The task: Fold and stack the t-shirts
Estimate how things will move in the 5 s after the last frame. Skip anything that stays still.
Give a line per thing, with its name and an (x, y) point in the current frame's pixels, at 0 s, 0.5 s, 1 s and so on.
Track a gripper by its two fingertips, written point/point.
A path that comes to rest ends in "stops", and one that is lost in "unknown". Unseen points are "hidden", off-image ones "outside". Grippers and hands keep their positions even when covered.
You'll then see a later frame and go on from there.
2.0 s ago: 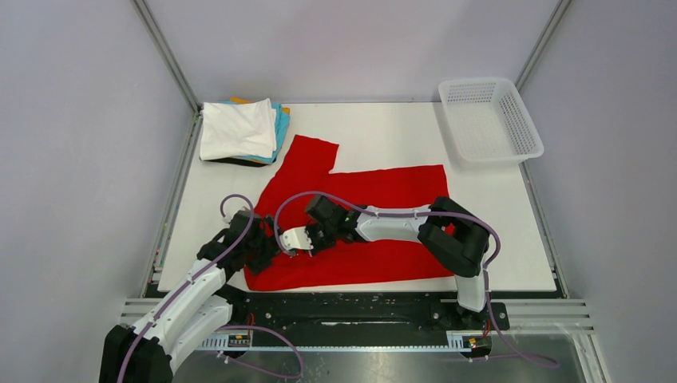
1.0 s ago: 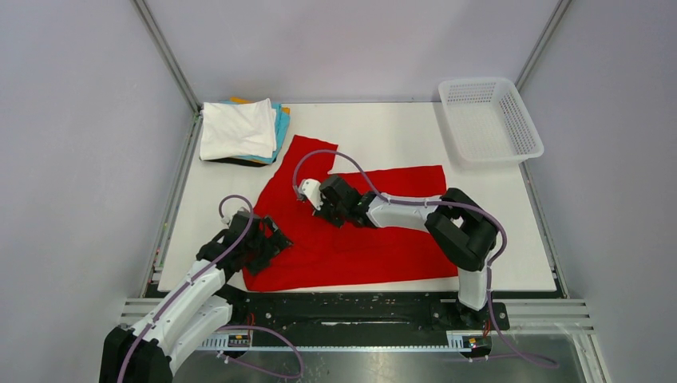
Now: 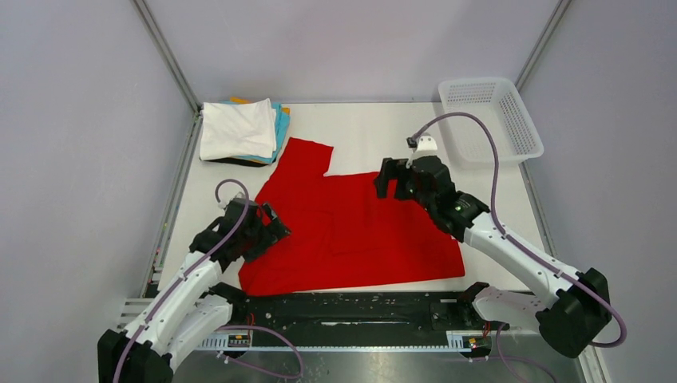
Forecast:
red t-shirt: (346, 226) (346, 226) (352, 230) (359, 234) stops
robot's left gripper: (266, 250)/(290, 232) (296, 242)/(321, 230) (308, 250)/(333, 239) (306, 232)/(332, 221) (293, 156)/(319, 145) (291, 150)/(314, 143) (303, 151)/(321, 146) (317, 157)/(321, 157) (317, 155)/(318, 155) stops
robot's right gripper: (374, 181)/(403, 178) (384, 236)/(411, 238) (395, 242)/(421, 250) (407, 240)/(435, 248) (410, 211)/(438, 218) (408, 213)/(436, 221) (411, 206)/(439, 215) (417, 206)/(445, 215) (415, 174)/(440, 160) (427, 192)/(435, 170) (434, 192)/(441, 174)

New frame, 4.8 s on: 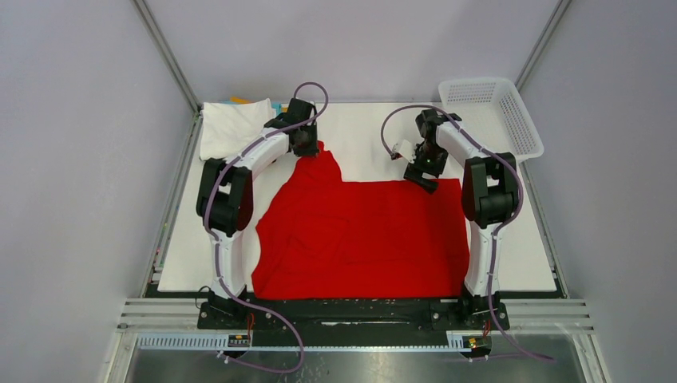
red t-shirt: (359, 234) (359, 234) (359, 234) (359, 226) (357, 215) (357, 219) (357, 222) (358, 227) stops
robot's left gripper: (315, 154)/(315, 154) (313, 154)/(313, 154) (311, 151)/(311, 151) (306, 143)/(307, 143) (310, 130)/(310, 130) (318, 146)/(318, 146) (318, 167)/(319, 167) (300, 178)/(300, 177) (288, 198)/(288, 198) (280, 225)/(289, 222) (269, 207)/(294, 197)
robot's right gripper: (431, 193)/(437, 173) (438, 191)/(443, 178) (436, 190)/(441, 179) (439, 182)/(439, 182) (434, 172)/(434, 172) (427, 174)/(427, 174) (437, 193)/(437, 193) (438, 206)/(438, 206) (444, 215)/(444, 214) (440, 244)/(448, 231) (427, 199)/(460, 188)

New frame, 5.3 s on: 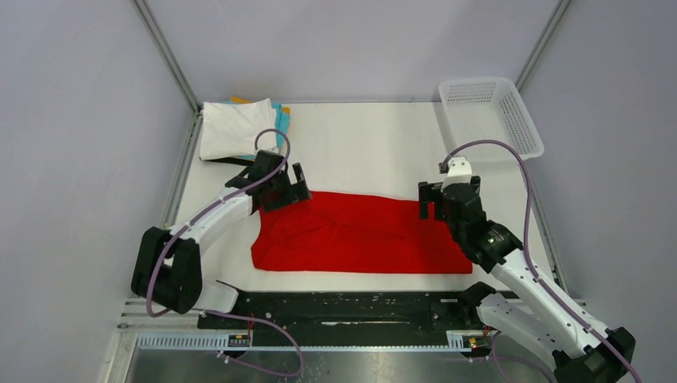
red t-shirt: (359, 233) (361, 235) (364, 237) (365, 238) (365, 236) (370, 214) (371, 205) stops
robot's left gripper: (284, 205)/(310, 196) (292, 222)/(318, 215) (303, 233)/(330, 232) (312, 241)/(339, 245) (312, 235)/(337, 227) (322, 191)/(345, 177) (377, 138)/(390, 122) (378, 127)/(393, 115) (349, 175)/(376, 174) (321, 273)/(347, 276) (333, 283)/(349, 283)
robot's right gripper: (423, 198)/(456, 194) (419, 206)/(451, 203) (418, 209)/(450, 205) (416, 211)/(448, 206) (407, 219)/(436, 217) (396, 234)/(424, 232) (346, 261)/(367, 251) (362, 247)/(387, 235) (393, 274)/(418, 269) (396, 280)/(414, 277) (400, 281)/(412, 280)

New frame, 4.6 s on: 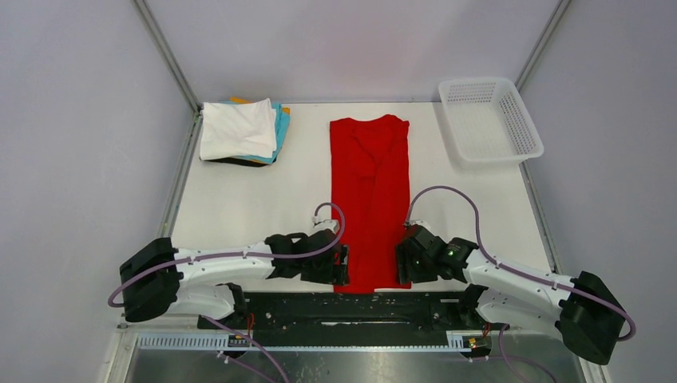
red t-shirt: (371, 204) (371, 204) (373, 210) (373, 207) (373, 192) (372, 183) (372, 180) (372, 180) (372, 180) (372, 182) (364, 196)
robot's left gripper: (324, 278)/(348, 281) (339, 283)/(344, 283) (336, 286)/(337, 286) (340, 285)/(340, 285) (341, 223)/(342, 223) (343, 195)/(344, 195) (340, 185)/(344, 184) (318, 178)/(342, 168) (320, 225)/(340, 219) (336, 223)/(337, 222) (328, 246)/(329, 246)
robot's right gripper: (396, 280)/(414, 278) (402, 282)/(410, 282) (410, 294)/(410, 294) (403, 288)/(404, 288) (401, 239)/(402, 239) (400, 203)/(401, 203) (400, 194)/(402, 195) (395, 182)/(420, 189) (398, 228)/(417, 236) (400, 233)/(405, 235) (397, 251)/(397, 251)

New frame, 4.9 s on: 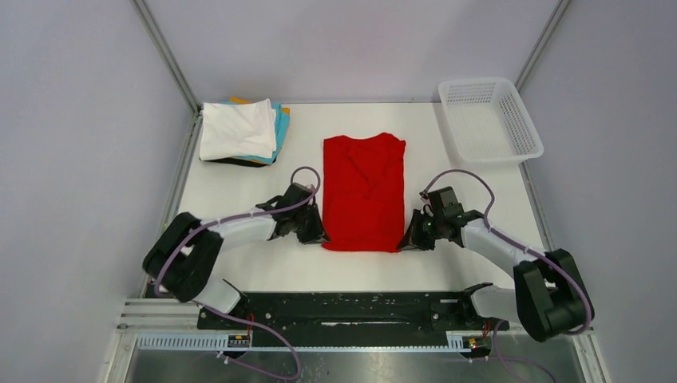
red t-shirt: (364, 194) (363, 219) (361, 225) (359, 216) (359, 213) (361, 210) (361, 210) (363, 212) stops
robot's left gripper: (329, 241)/(330, 240) (324, 257)/(325, 257) (320, 222)/(320, 222) (320, 191)/(321, 191) (330, 180)/(330, 179) (322, 173)/(346, 162) (339, 176)/(363, 166) (345, 182)/(367, 171) (324, 184)/(350, 173) (311, 199)/(337, 193) (326, 201)/(348, 197)
robot's right gripper: (398, 247)/(398, 247) (403, 278)/(403, 278) (399, 250)/(399, 250) (401, 218)/(401, 218) (402, 207)/(402, 207) (394, 185)/(413, 201) (387, 190)/(405, 201) (379, 188)/(396, 204) (389, 175)/(409, 188) (416, 192)/(436, 206) (415, 198)/(436, 210)

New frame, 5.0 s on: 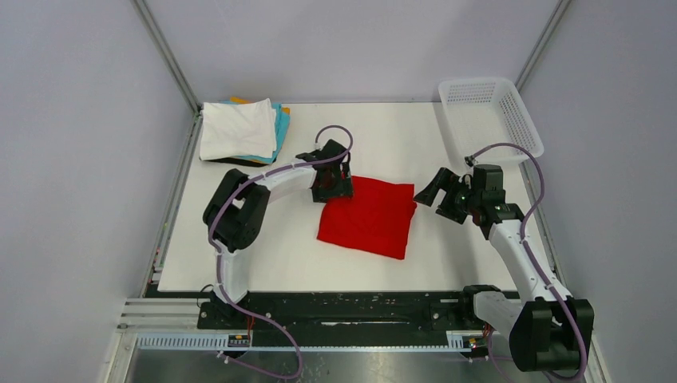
red t-shirt: (367, 216) (358, 213) (333, 201) (304, 161) (271, 126) (265, 117) (254, 110) (245, 119) (238, 123) stops
robot's left gripper: (329, 202)/(350, 198) (354, 204)/(355, 204) (310, 173)/(311, 173) (287, 131)/(289, 131) (264, 98)/(266, 99) (260, 85)/(262, 86) (247, 81)/(248, 81) (227, 95)/(229, 95) (200, 101)/(227, 105) (212, 115)/(240, 112) (233, 131)/(264, 122)
robot's right gripper: (415, 198)/(436, 209) (417, 199)/(439, 210) (422, 201)/(445, 213) (424, 200)/(446, 212) (423, 201)/(446, 213) (424, 201)/(446, 215) (425, 201)/(447, 215) (427, 201)/(450, 215) (429, 204)/(452, 218) (430, 204)/(454, 218) (434, 202)/(458, 216)

